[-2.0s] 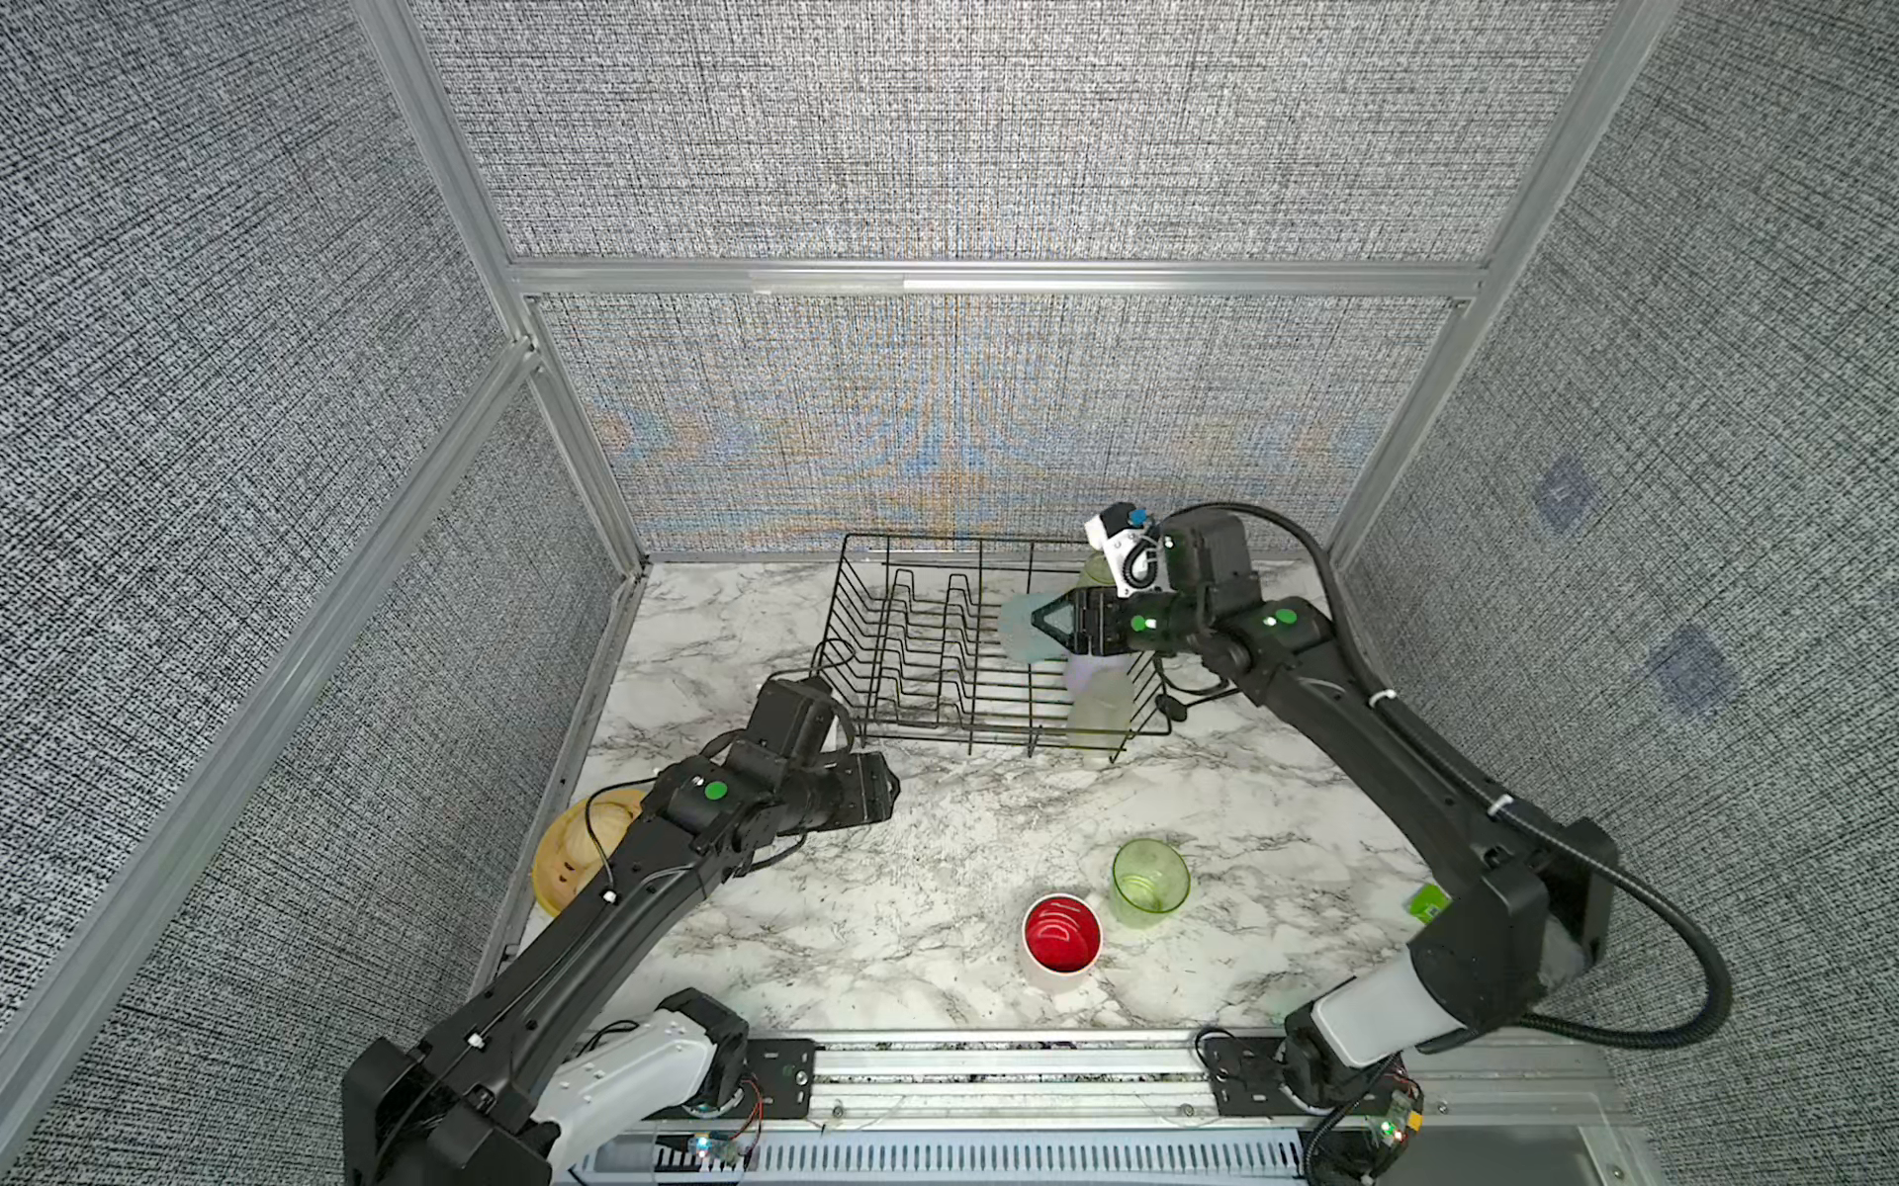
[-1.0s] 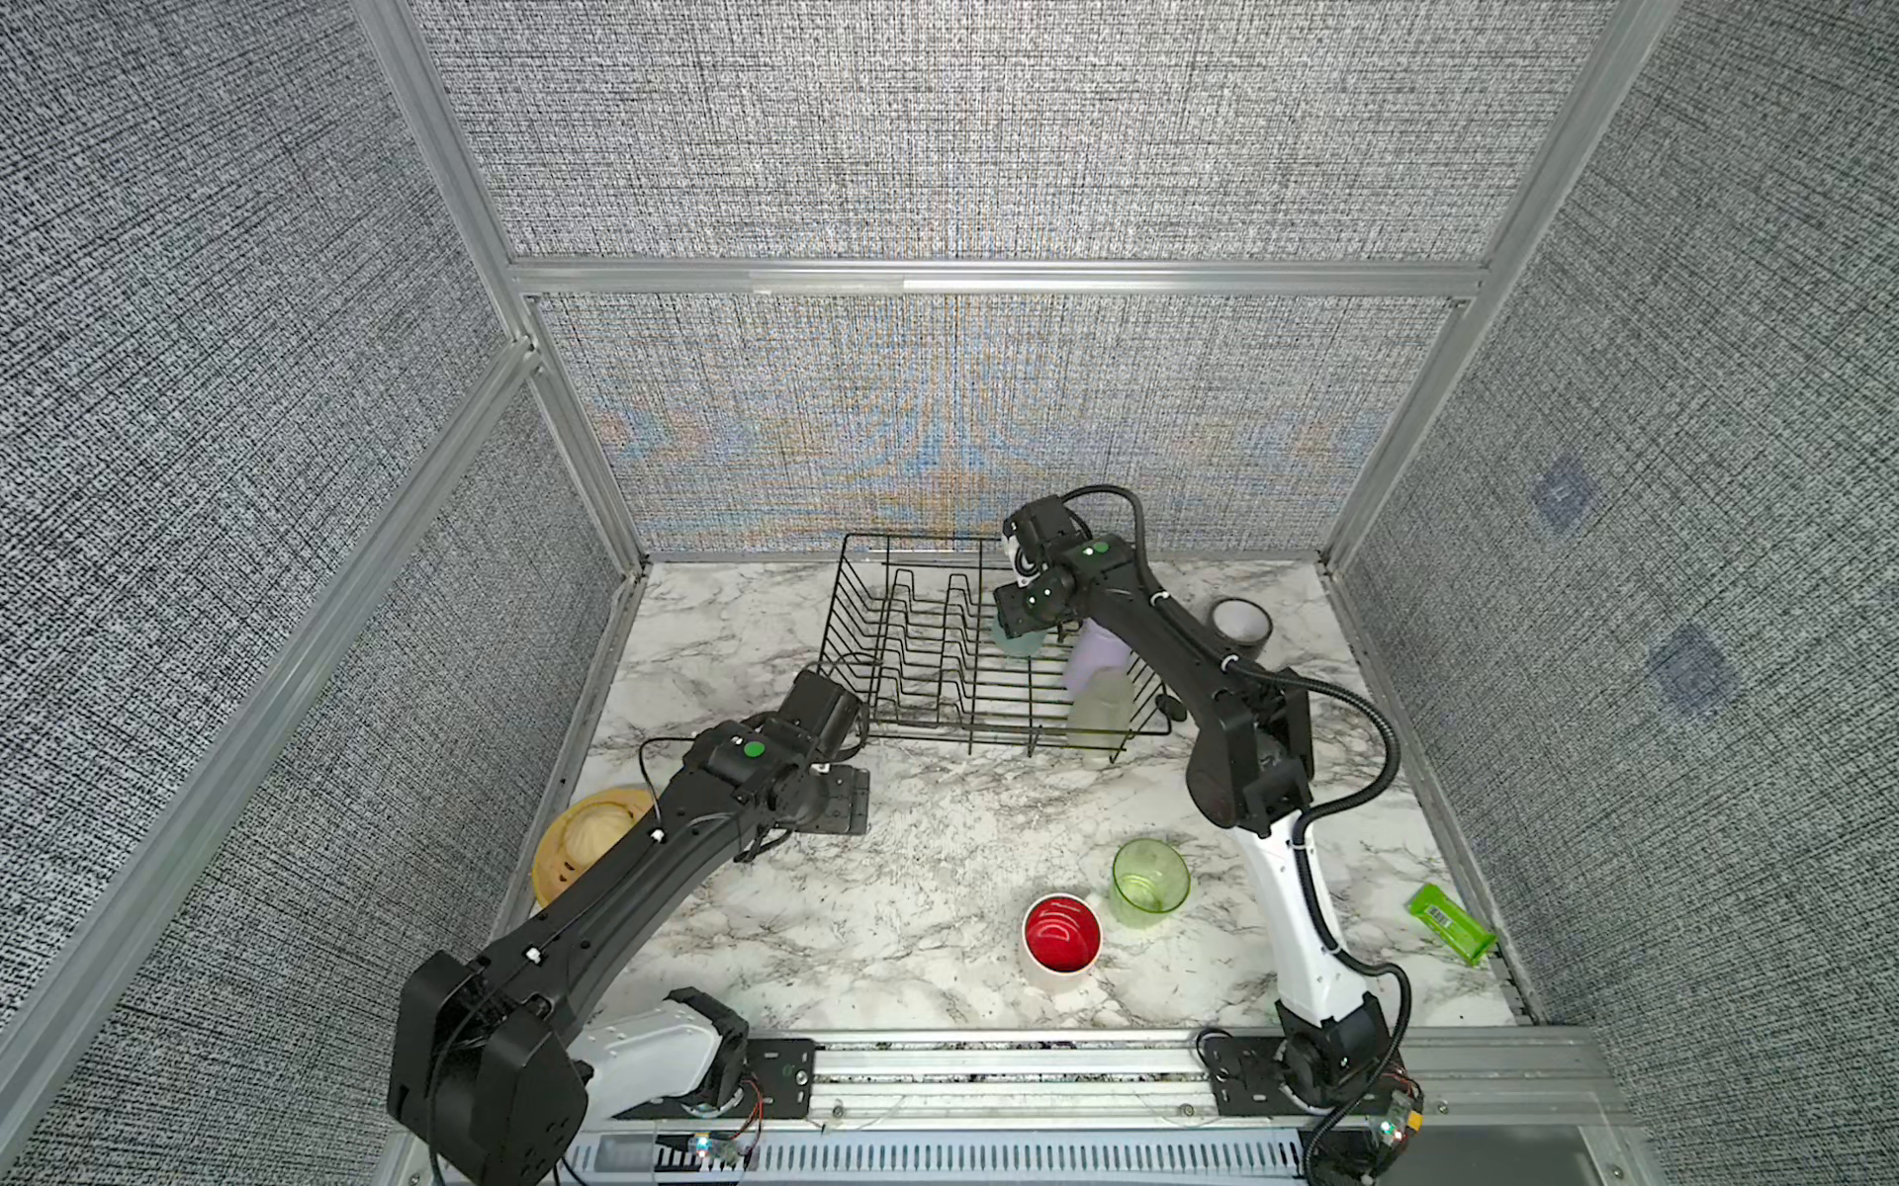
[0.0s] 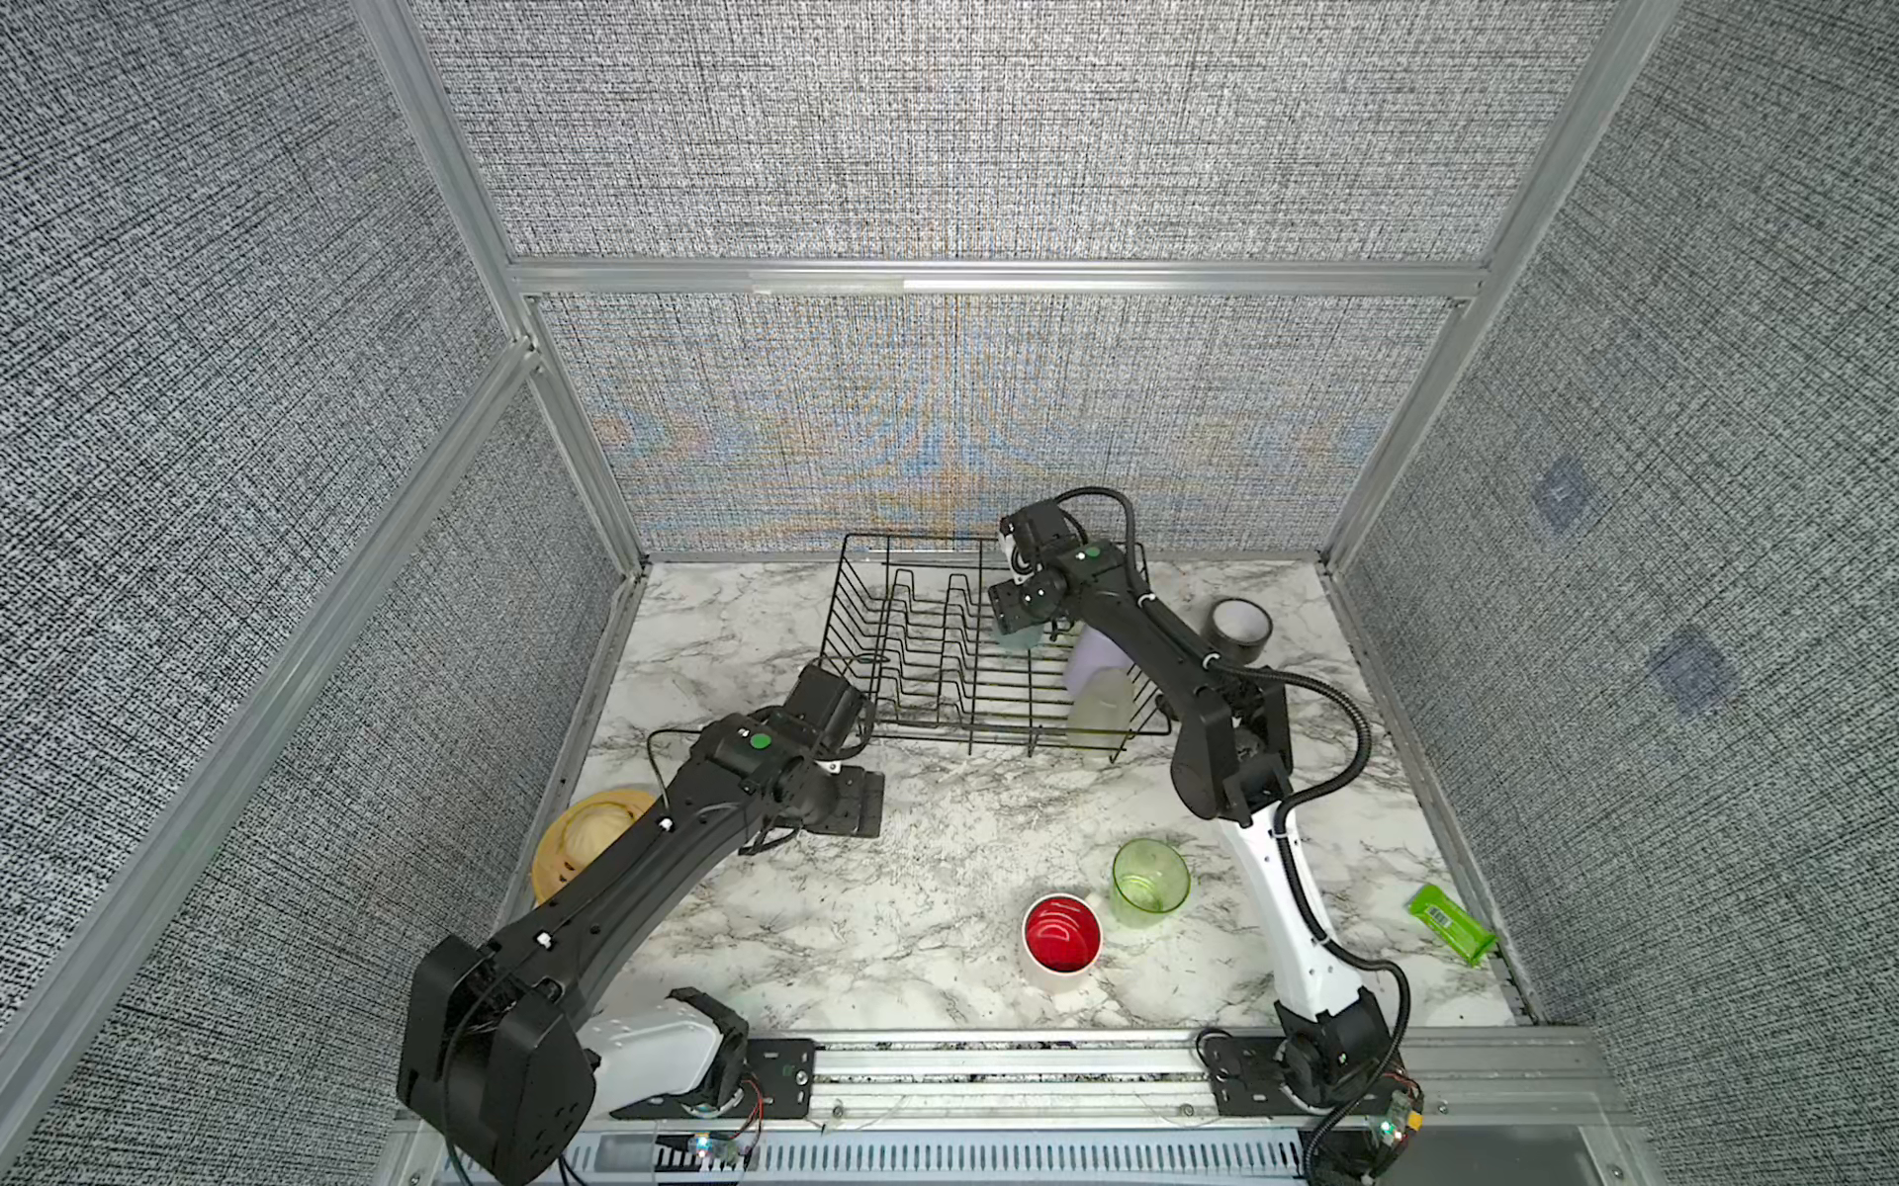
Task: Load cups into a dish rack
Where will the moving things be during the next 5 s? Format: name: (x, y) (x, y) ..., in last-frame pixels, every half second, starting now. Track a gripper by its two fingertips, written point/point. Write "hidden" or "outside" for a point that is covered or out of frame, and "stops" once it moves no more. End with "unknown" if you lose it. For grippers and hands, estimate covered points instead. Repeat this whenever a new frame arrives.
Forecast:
white mug with red interior: (1062, 937) (1062, 937) (1062, 937) (1062, 937) (1062, 937) (1062, 937) (1062, 937) (1053, 920) (1057, 838) (1083, 773) (1098, 750)
robot's left gripper: (797, 808)/(872, 814) (802, 811)/(877, 815) (800, 815)/(875, 816) (851, 811)/(918, 810) (953, 851)/(1013, 874) (985, 906)/(1042, 934) (1008, 920)/(1038, 935) (1021, 911)/(1025, 913) (1010, 828)/(1013, 828) (1040, 763)/(1042, 763) (1054, 751)/(1055, 750)
robot's right gripper: (1001, 611)/(1045, 598) (995, 597)/(1040, 582) (994, 587)/(1039, 571) (1047, 591)/(1102, 573) (1205, 745)/(1293, 744) (1209, 805)/(1290, 820) (1195, 827)/(1269, 844) (1195, 811)/(1270, 826) (1142, 792)/(1193, 788) (1115, 794)/(1125, 785) (1125, 767)/(1106, 751)

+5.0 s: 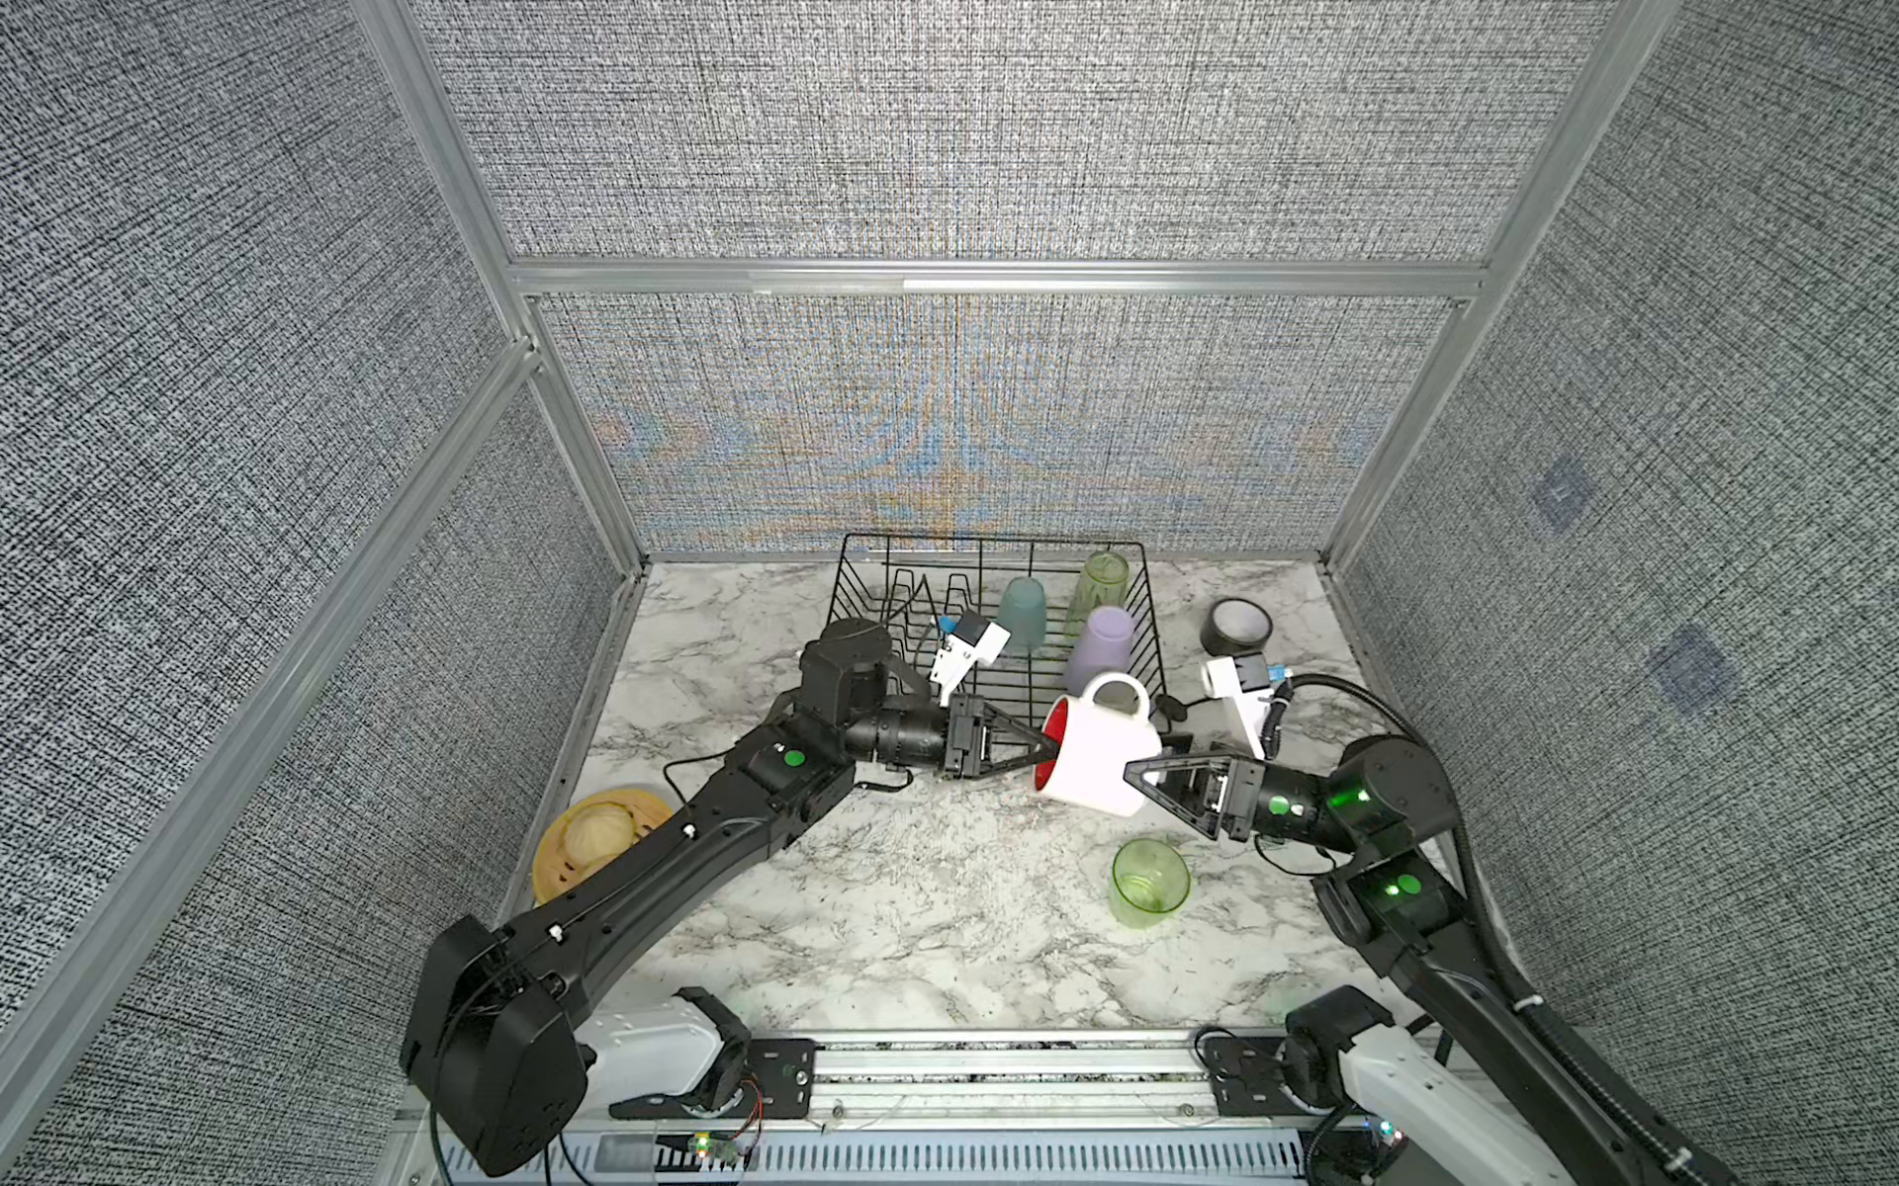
white mug with red interior: (1098, 750) (1100, 745) (1104, 738) (1101, 735) (1068, 710) (1046, 661) (1022, 644) (1015, 665) (1015, 684) stops
robot's left gripper: (1054, 751)/(1055, 750) (1059, 749)/(1060, 748) (1061, 743)/(1062, 742) (1057, 747)/(1065, 741) (988, 748)/(1014, 736) (850, 766)/(912, 750) (767, 787)/(850, 771) (763, 796)/(848, 786) stops
robot's right gripper: (1125, 767)/(1106, 751) (1124, 761)/(1098, 744) (1115, 769)/(1091, 750) (1103, 760)/(1086, 746) (1065, 734)/(1075, 731) (1036, 675)/(1080, 668) (1008, 676)/(1062, 654) (997, 695)/(1049, 665) stops

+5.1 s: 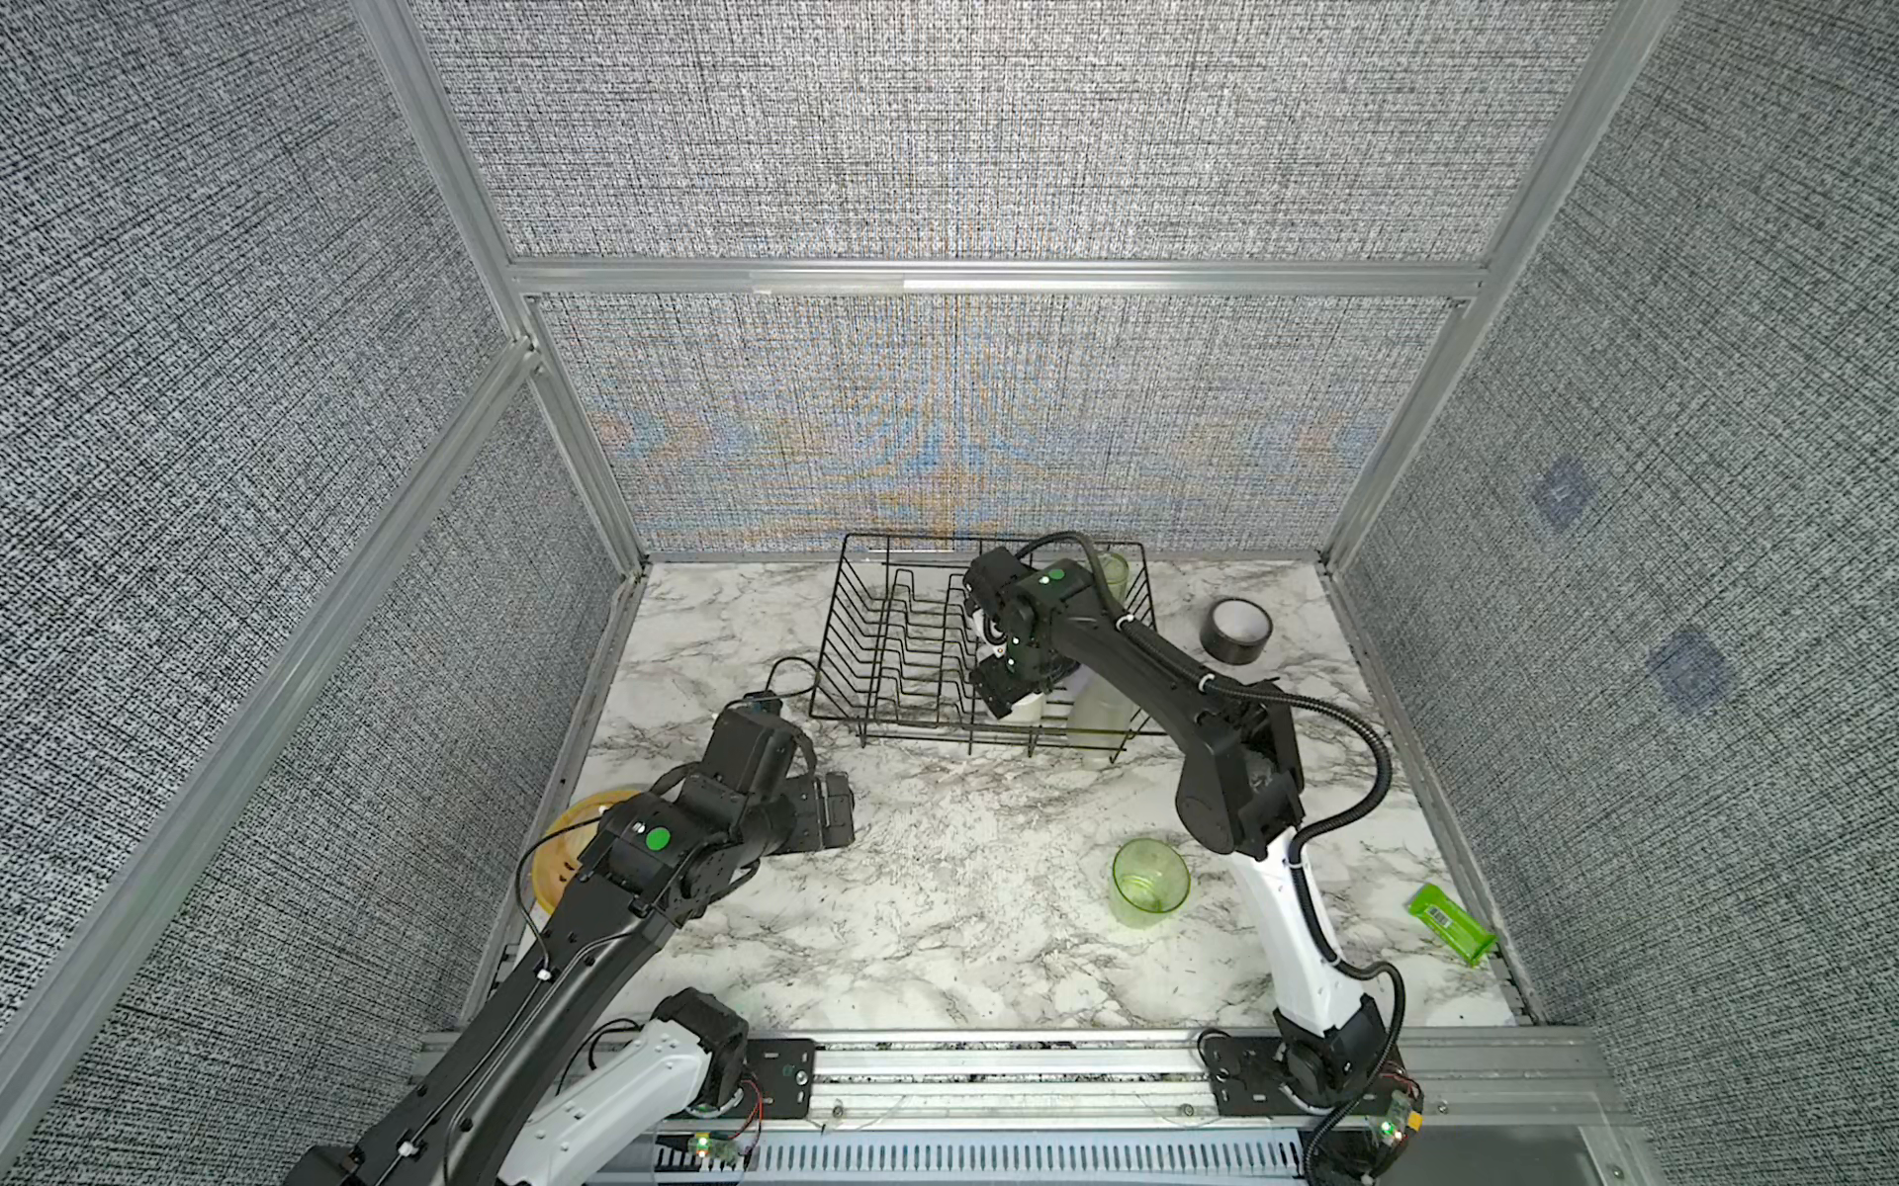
robot's left gripper: (764, 809)/(849, 800) (760, 812)/(846, 802) (759, 812)/(845, 801) (756, 816)/(841, 805) (765, 810)/(850, 798) (820, 797)/(895, 790) (914, 792)/(990, 802) (1035, 829)/(1112, 862) (1083, 859)/(1151, 893) (1105, 879)/(1119, 886) (1095, 866)/(1098, 868)
robot's right gripper: (997, 705)/(1045, 674) (994, 691)/(1039, 658) (999, 684)/(1045, 649) (999, 673)/(1049, 635) (1018, 643)/(1079, 608) (1114, 709)/(1188, 685) (1227, 774)/(1314, 785) (1233, 781)/(1316, 799) (1249, 779)/(1332, 805) (1250, 779)/(1333, 805) (1218, 789)/(1297, 807)

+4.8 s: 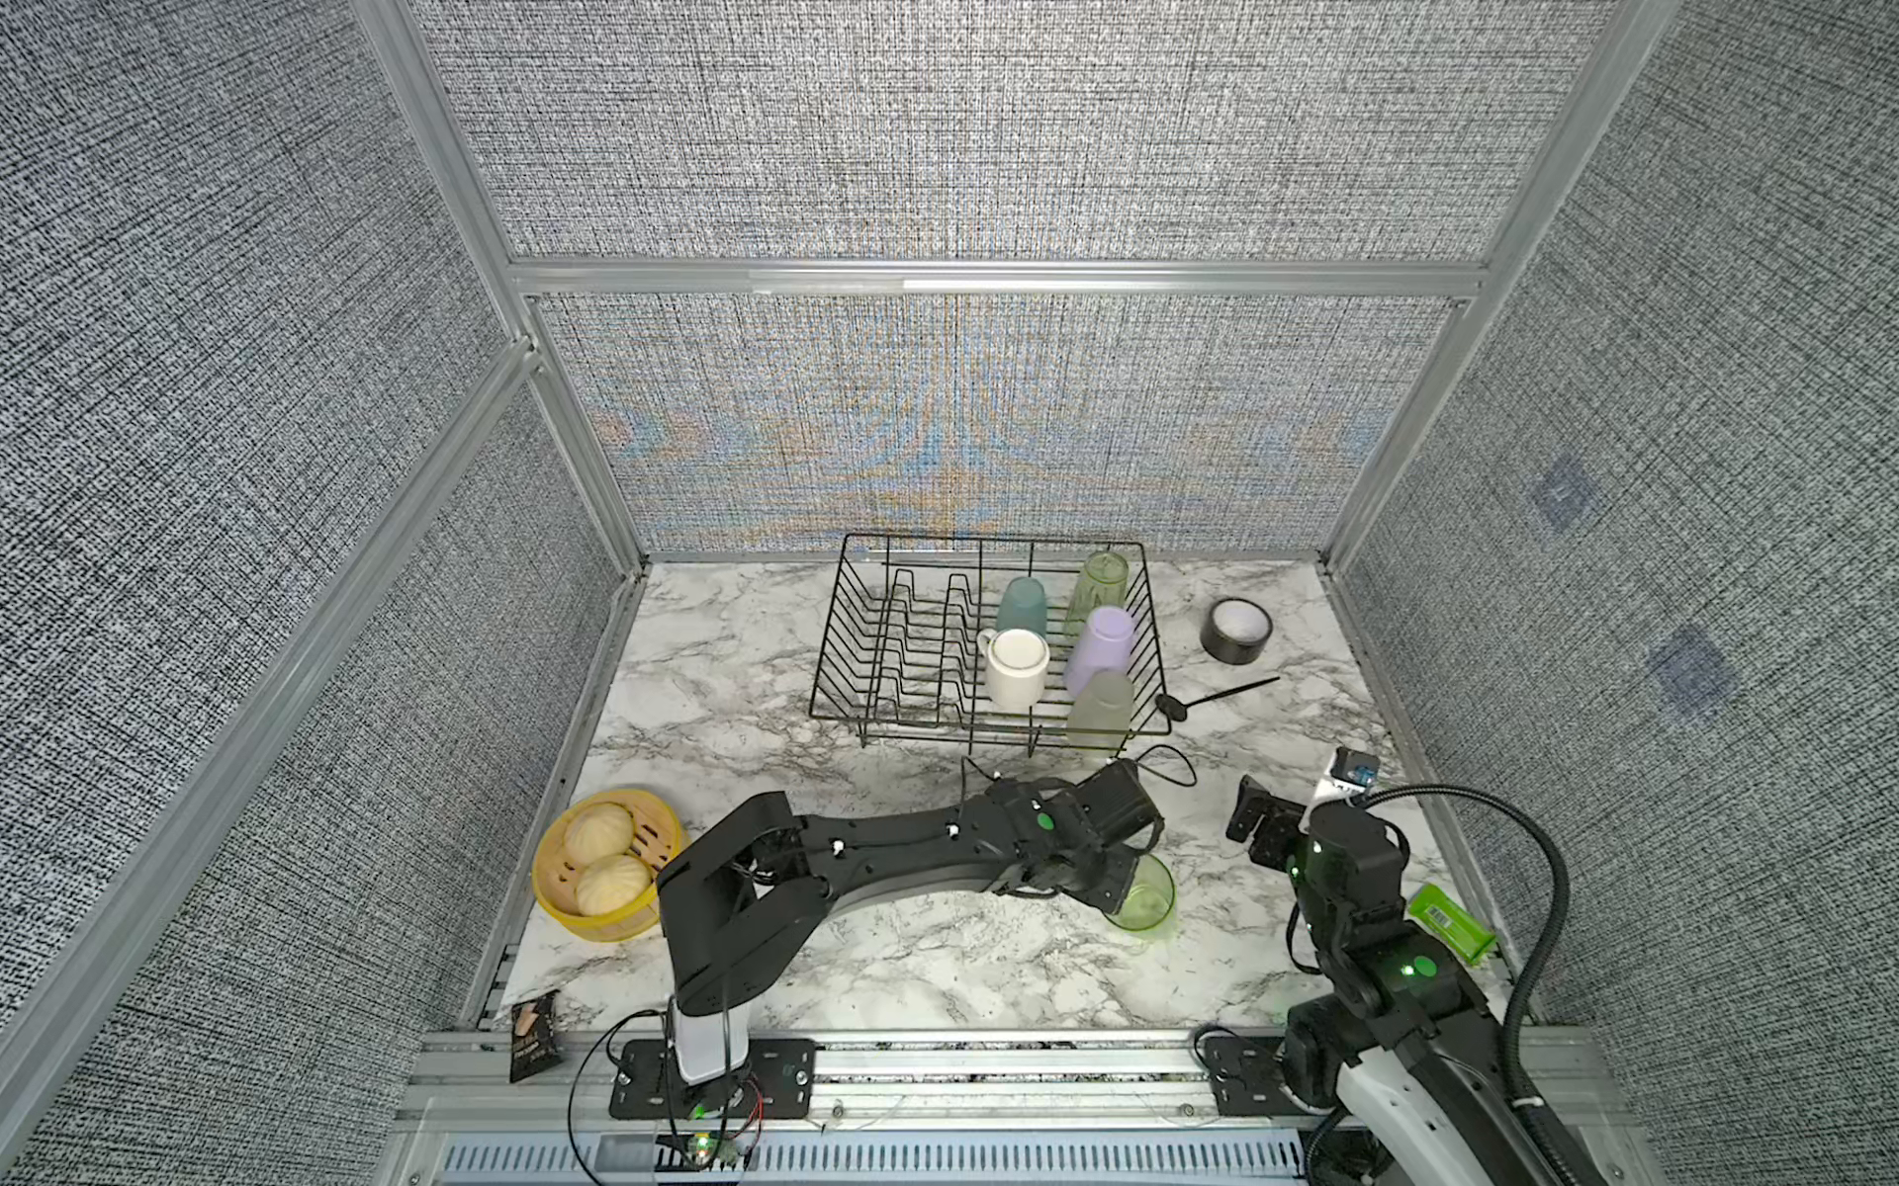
translucent green cup: (1136, 892) (1090, 841) (1044, 789) (1077, 762) (1086, 756) (1088, 753) (1082, 751) (1050, 711) (1027, 683) stops
robot's left gripper: (1106, 876)/(1111, 879) (1069, 841)/(1073, 843) (1004, 780)/(1008, 781) (1039, 761)/(1041, 761) (1062, 758)/(1063, 758) (1059, 760)/(1061, 758) (1036, 766)/(1047, 760) (955, 771)/(1004, 754) (862, 789)/(930, 776) (833, 801)/(905, 789) (831, 808)/(902, 795)
robot's right gripper: (1243, 781)/(1324, 805) (1180, 772)/(1247, 787) (1142, 756)/(1166, 770) (1132, 743)/(1121, 756) (1104, 755)/(1082, 757) (1093, 751)/(1076, 753) (1079, 753)/(1074, 755) (1044, 710)/(1067, 709) (1012, 679)/(1051, 667) (1001, 685)/(1039, 665) (988, 700)/(1023, 676)

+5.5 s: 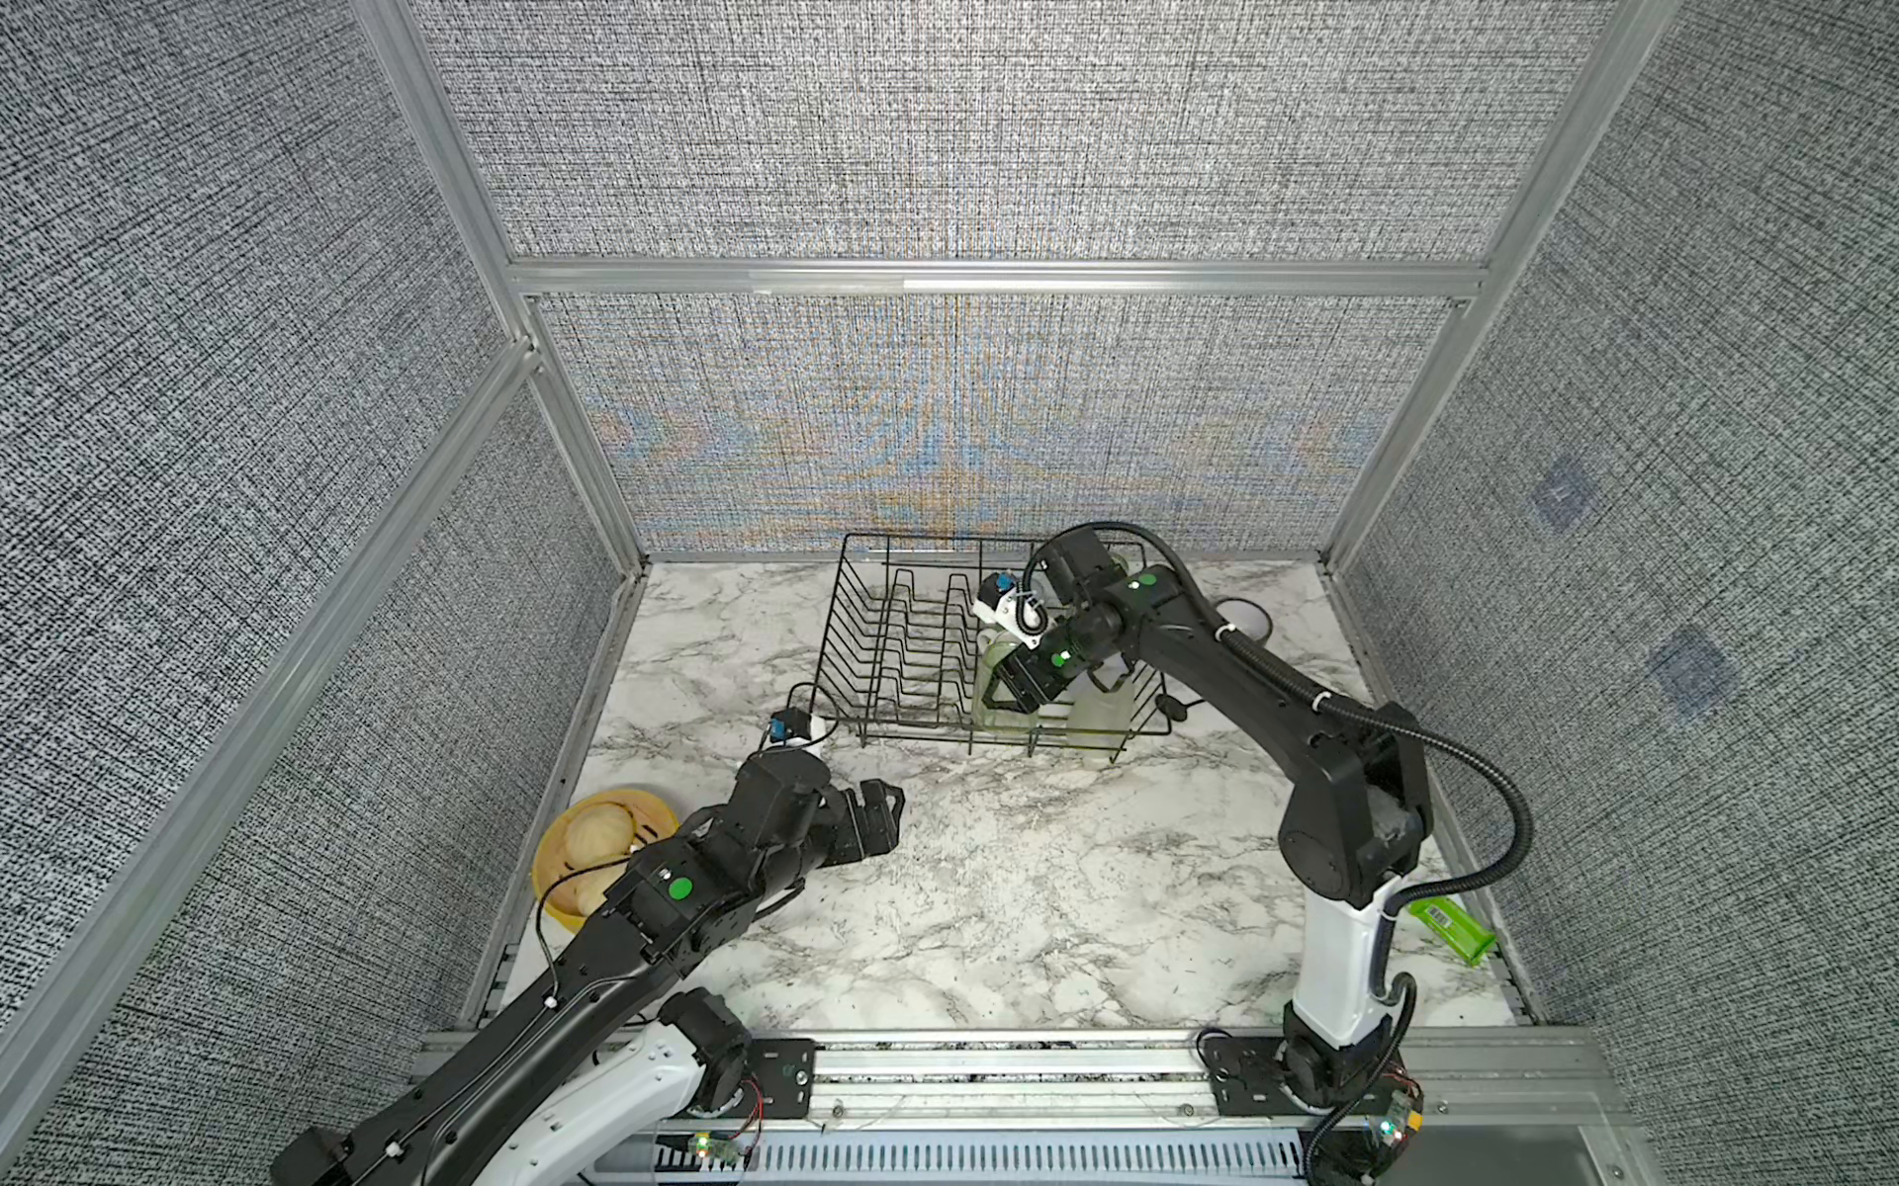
robot's left gripper: (828, 810)/(900, 796) (828, 816)/(900, 802) (833, 815)/(904, 802) (834, 814)/(906, 801) (833, 813)/(905, 800) (832, 812)/(904, 799) (828, 814)/(900, 800) (825, 820)/(896, 806) (818, 826)/(889, 811) (816, 816)/(888, 800) (765, 773)/(849, 756)
robot's right gripper: (989, 702)/(1019, 674) (995, 712)/(1007, 669) (1016, 706)/(1023, 662) (1044, 701)/(1051, 655) (1023, 688)/(1035, 643) (996, 678)/(1036, 654) (994, 677)/(1042, 666) (997, 681)/(1046, 673) (982, 687)/(1051, 677) (979, 662)/(1050, 653) (1089, 684)/(1167, 653)

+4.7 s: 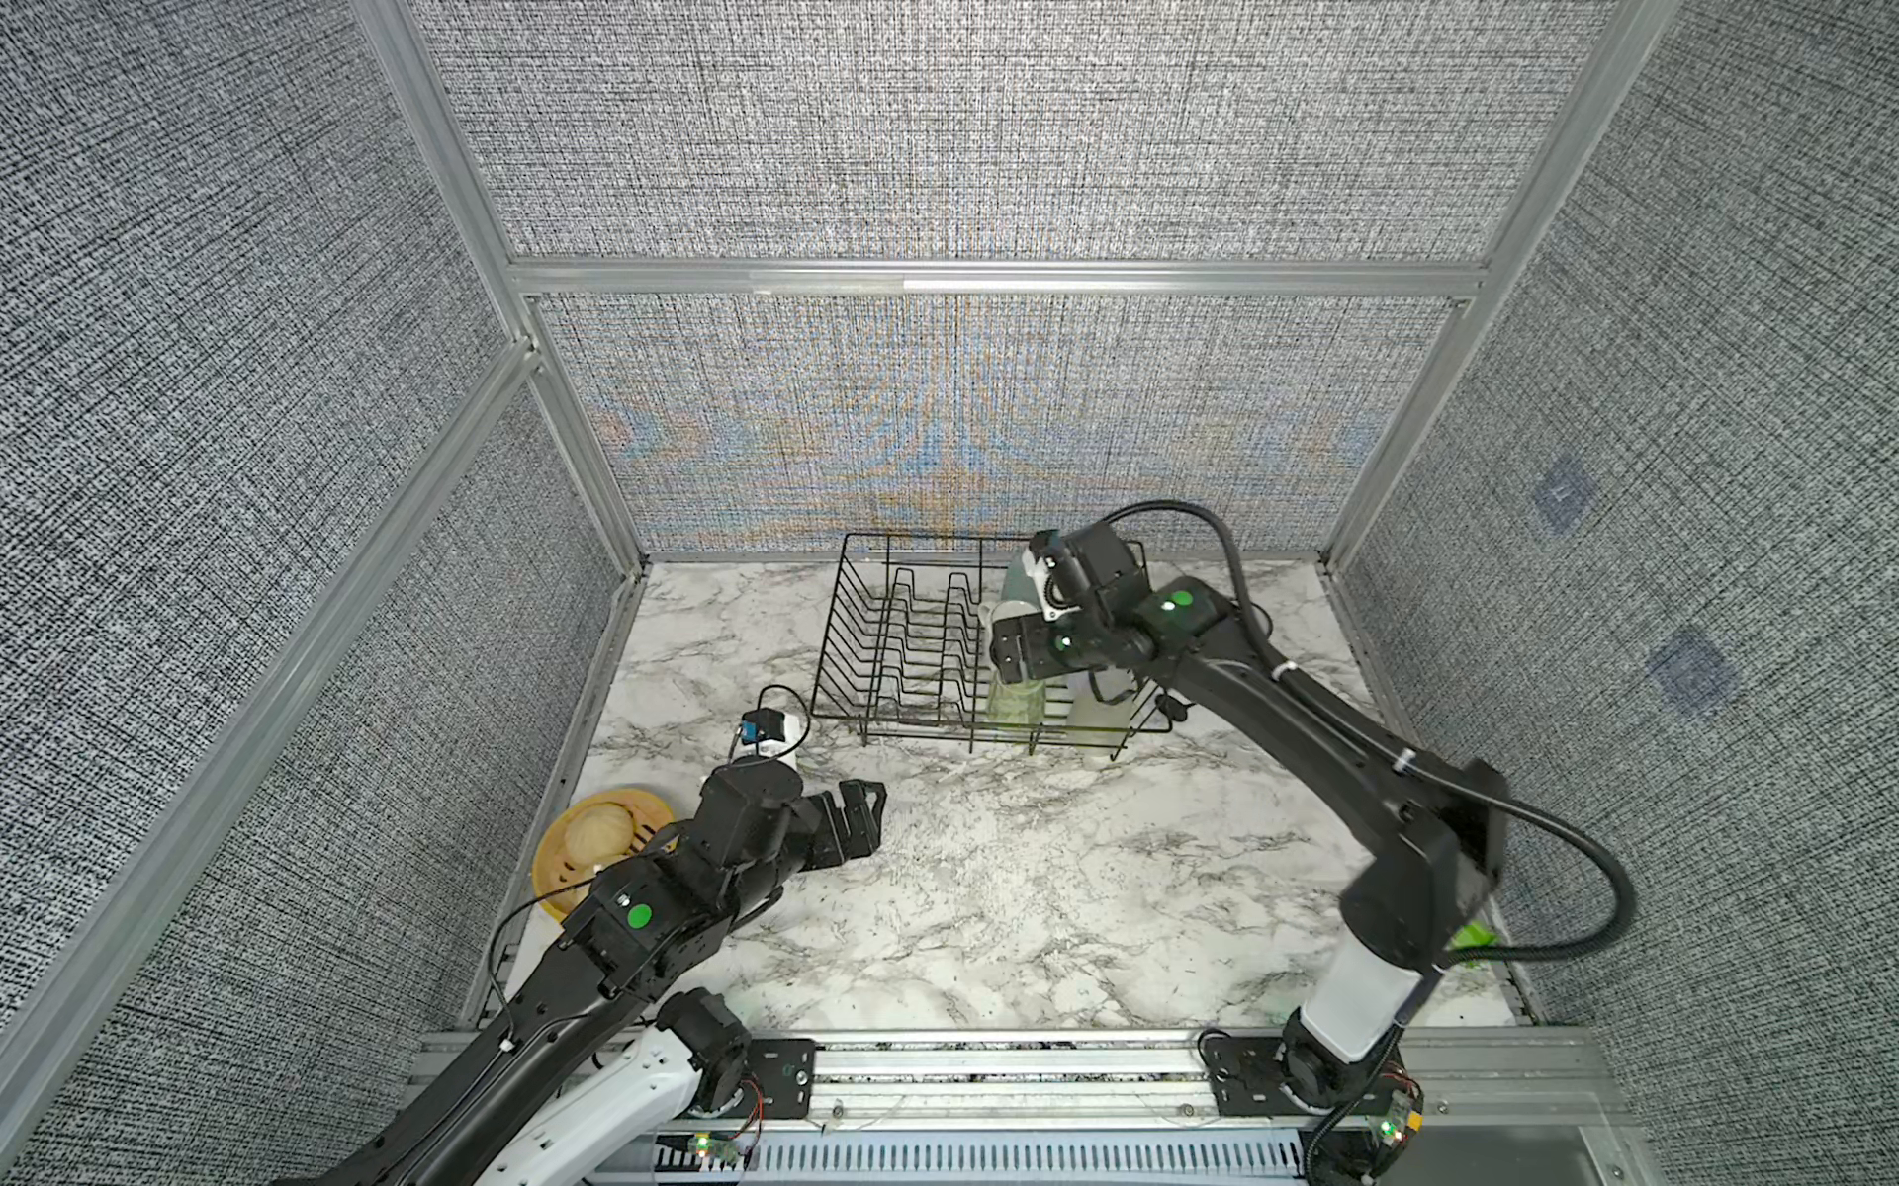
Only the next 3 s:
robot's left gripper: (806, 804)/(881, 790) (733, 781)/(820, 759) (685, 782)/(775, 763) (702, 755)/(783, 762) (700, 725)/(777, 732) (697, 718)/(770, 714) (695, 716)/(768, 711)
robot's right gripper: (995, 653)/(1067, 638) (1141, 711)/(1223, 685) (1214, 764)/(1295, 762) (1188, 752)/(1262, 745) (1183, 712)/(1254, 706) stops

